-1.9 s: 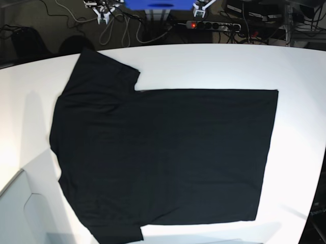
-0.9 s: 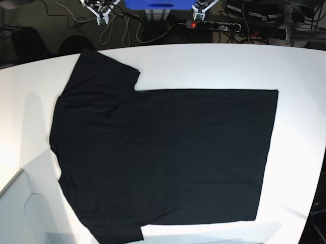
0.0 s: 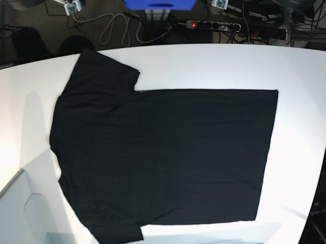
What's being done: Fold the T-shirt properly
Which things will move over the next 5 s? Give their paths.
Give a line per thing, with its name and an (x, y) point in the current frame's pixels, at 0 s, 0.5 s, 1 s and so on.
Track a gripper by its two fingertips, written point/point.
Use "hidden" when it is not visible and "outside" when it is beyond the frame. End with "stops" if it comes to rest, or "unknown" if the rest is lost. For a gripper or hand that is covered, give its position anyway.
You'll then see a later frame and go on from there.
black T-shirt: (155, 151) (155, 151) (155, 151) (155, 151) (155, 151) (155, 150) (155, 147) (155, 146) (154, 144) (155, 141) (156, 146)
robot's left gripper: (214, 4)/(214, 4) (259, 44)/(251, 44) (296, 66)/(280, 72) (292, 86)/(279, 94) (279, 92)/(278, 93) (278, 85)/(278, 86) (277, 79)/(276, 79) (277, 76)/(276, 76) (277, 75)/(276, 76) (278, 71)/(277, 71) (289, 87)/(289, 87)
robot's right gripper: (75, 10)/(74, 10) (72, 41)/(60, 44) (82, 48)/(63, 54) (80, 48)/(61, 55) (80, 48)/(61, 55) (83, 62)/(62, 67) (76, 70)/(56, 73) (77, 70)/(58, 72) (67, 68)/(66, 68) (58, 78)/(57, 78) (57, 93)/(56, 93)

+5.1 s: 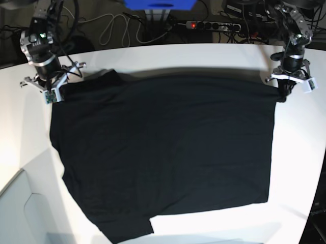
black T-shirt: (156, 148) (158, 155) (160, 162) (162, 168) (162, 169) (162, 169) (162, 169) (162, 169) (162, 168) (160, 166) (159, 158)
robot's left gripper: (290, 92)/(290, 92) (292, 125)/(291, 125) (289, 131)/(289, 131) (290, 136)/(289, 136) (291, 146)/(290, 146) (288, 149)/(285, 151) (290, 132)/(278, 138) (286, 116)/(275, 123) (280, 118)/(279, 119) (280, 116)/(279, 117) (280, 109)/(279, 109)
robot's right gripper: (56, 102)/(55, 103) (62, 145)/(61, 146) (76, 178)/(75, 178) (73, 181)/(72, 181) (73, 182)/(72, 182) (76, 181)/(66, 183) (71, 176)/(55, 180) (53, 167)/(36, 169) (49, 150)/(32, 150) (53, 141)/(40, 140) (41, 132)/(40, 132)

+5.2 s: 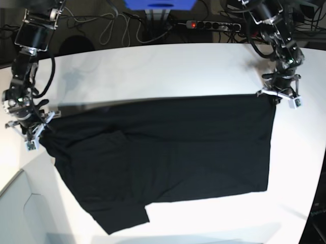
black T-shirt: (158, 154) (154, 164) (155, 155) (155, 131) (155, 118) (155, 113) stops
robot's left gripper: (281, 103)/(281, 103) (297, 123)/(296, 124) (293, 110)/(292, 111) (283, 74)/(282, 74) (282, 65)/(281, 65) (281, 58)/(280, 59) (287, 53)/(280, 56) (300, 60)/(294, 64) (311, 89)/(305, 94) (314, 122)/(308, 126) (308, 145)/(301, 149)
robot's right gripper: (37, 137)/(36, 138) (28, 162)/(27, 162) (27, 146)/(26, 146) (35, 109)/(33, 110) (34, 88)/(32, 88) (33, 88)/(32, 88) (37, 87)/(28, 89) (33, 87)/(18, 90) (39, 124)/(22, 129) (65, 174)/(50, 176) (76, 176)/(62, 176)

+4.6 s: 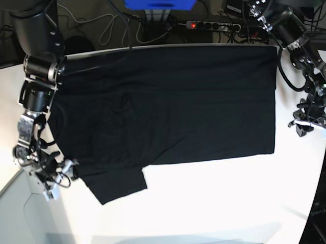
black T-shirt: (155, 112) (155, 112) (155, 112) (155, 112) (155, 112) (155, 112) (155, 111) (155, 107) (155, 94) (153, 92) (152, 91)
robot's left gripper: (312, 129)/(306, 133) (302, 146)/(295, 149) (292, 143)/(285, 146) (283, 145)/(275, 147) (281, 145)/(269, 150) (276, 145)/(274, 146) (274, 145)/(273, 146) (284, 143)/(284, 143) (281, 119)/(280, 120) (279, 102)/(275, 104) (292, 102)/(279, 109)
robot's right gripper: (70, 180)/(55, 182) (77, 173)/(63, 172) (80, 171)/(66, 170) (84, 169)/(69, 170) (84, 169)/(69, 170) (81, 169)/(69, 169) (74, 169)/(73, 169) (66, 170)/(65, 170) (58, 146)/(57, 146) (62, 134)/(51, 137) (65, 141)/(47, 145)

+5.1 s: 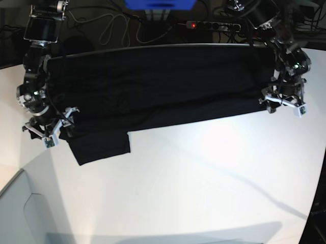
black T-shirt: (152, 91) (152, 91) (152, 91) (152, 91) (152, 91) (152, 91) (152, 92) (151, 93) (152, 89) (153, 86) (153, 84)
robot's left gripper: (290, 103)/(277, 110) (284, 106)/(276, 110) (275, 112)/(275, 112) (279, 109)/(279, 109) (279, 108)/(278, 108) (279, 108)/(279, 108) (279, 108)/(279, 108) (280, 107)/(279, 107) (287, 108)/(286, 108) (288, 97)/(287, 97) (288, 95)/(288, 95)
robot's right gripper: (65, 141)/(47, 145) (65, 139)/(47, 143) (64, 139)/(47, 143) (63, 152)/(44, 156) (76, 157)/(58, 159) (83, 159)/(66, 161) (75, 158)/(74, 159) (58, 165)/(57, 165) (57, 127)/(56, 127) (61, 101)/(60, 102) (53, 91)/(52, 91)

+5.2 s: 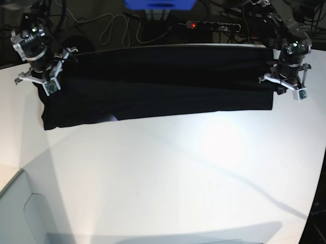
robot's left gripper: (287, 92)/(286, 92) (279, 83)/(278, 83) (280, 83)/(277, 84) (292, 76)/(280, 83) (287, 68)/(275, 75) (286, 77)/(274, 83) (284, 68)/(273, 75) (283, 68)/(272, 75) (277, 67)/(274, 69) (280, 75)/(279, 76) (281, 87)/(280, 88)
robot's right gripper: (52, 91)/(51, 91) (55, 87)/(51, 88) (67, 81)/(49, 91) (67, 81)/(49, 90) (67, 83)/(49, 93) (67, 87)/(49, 96) (67, 86)/(49, 95) (67, 86)/(49, 95) (67, 86)/(49, 95) (70, 85)/(52, 94) (60, 88)/(42, 95)

